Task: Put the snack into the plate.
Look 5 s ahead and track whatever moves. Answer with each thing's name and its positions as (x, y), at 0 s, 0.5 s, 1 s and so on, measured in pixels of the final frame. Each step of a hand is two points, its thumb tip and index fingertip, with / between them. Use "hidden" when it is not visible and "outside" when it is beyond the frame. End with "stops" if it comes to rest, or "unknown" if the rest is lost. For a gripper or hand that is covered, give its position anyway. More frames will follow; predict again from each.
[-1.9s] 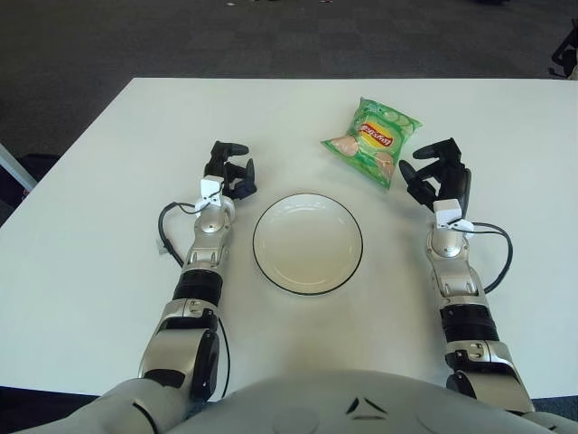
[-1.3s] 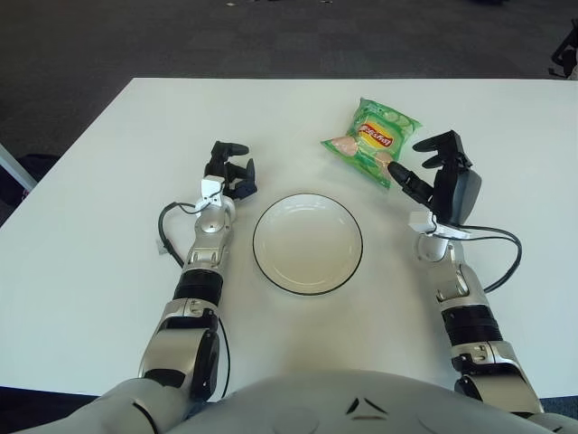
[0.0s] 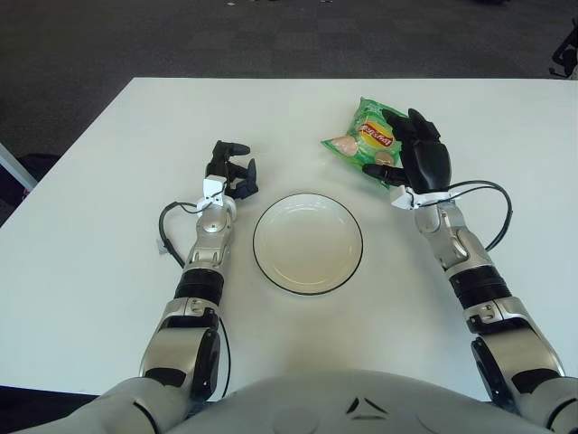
green bag of chips: (374, 140) (374, 140) (374, 140) (374, 140) (375, 139) (377, 139) (379, 139) (381, 138) (387, 137) (389, 136) (390, 131)
right robot hand: (363, 168)/(383, 110) (363, 164)/(380, 106) (360, 161)/(377, 103) (357, 158)/(375, 100) (354, 162)/(372, 111) (352, 165)/(370, 118) (354, 166)/(371, 123) (359, 166)/(374, 128) (368, 162)/(387, 130) (375, 162)/(396, 130) (375, 160)/(397, 126)

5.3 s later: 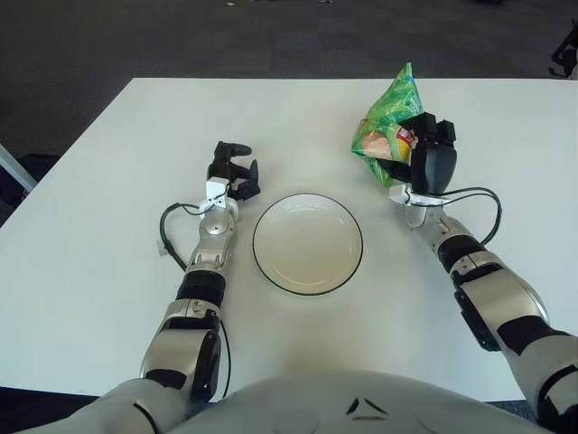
green bag of chips: (390, 128) (379, 108) (359, 111) (344, 130) (331, 157) (323, 180) (321, 193) (316, 212) (314, 219) (312, 223) (310, 227)
right robot hand: (376, 159)/(398, 124) (370, 154)/(389, 110) (366, 162)/(372, 115) (360, 175)/(359, 128) (360, 189)/(346, 148) (362, 205)/(339, 167) (363, 215)/(335, 178) (360, 224)/(324, 176) (359, 227)/(316, 164) (371, 223)/(330, 148) (385, 214)/(350, 132)

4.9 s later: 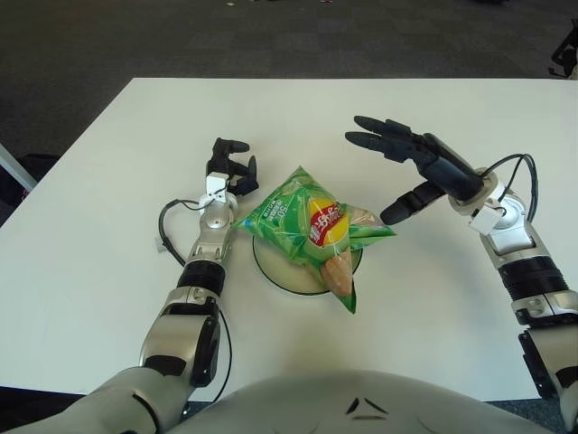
right robot hand: (382, 219)/(346, 136) (395, 194)/(365, 116) (408, 169)/(385, 96) (402, 142)/(400, 94) (386, 116)/(411, 104) (379, 133)/(410, 118) (373, 155)/(399, 136) (375, 167)/(396, 146) (377, 179)/(391, 156) (379, 186)/(387, 161) (380, 187)/(387, 161)

